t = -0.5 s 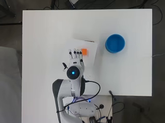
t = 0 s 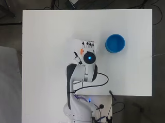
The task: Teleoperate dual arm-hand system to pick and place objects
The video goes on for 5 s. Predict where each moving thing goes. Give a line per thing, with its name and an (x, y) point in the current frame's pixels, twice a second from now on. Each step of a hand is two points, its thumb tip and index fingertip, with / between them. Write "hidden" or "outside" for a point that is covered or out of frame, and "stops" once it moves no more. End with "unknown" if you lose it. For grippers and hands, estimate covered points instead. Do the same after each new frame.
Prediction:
orange cube: (83, 52) (82, 54) (81, 55) (94, 51) (108, 48) (122, 44) (111, 43) (109, 41) (111, 41) (113, 41) (114, 41)
five-fingered robot hand: (75, 52)/(83, 42) (76, 54)/(82, 46) (77, 56)/(80, 51) (90, 52)/(95, 46) (103, 47)/(109, 41) (117, 43)/(124, 36) (106, 42)/(112, 37) (105, 41)/(109, 36) (100, 39)/(106, 33) (90, 38)/(97, 28) (79, 37)/(88, 23)

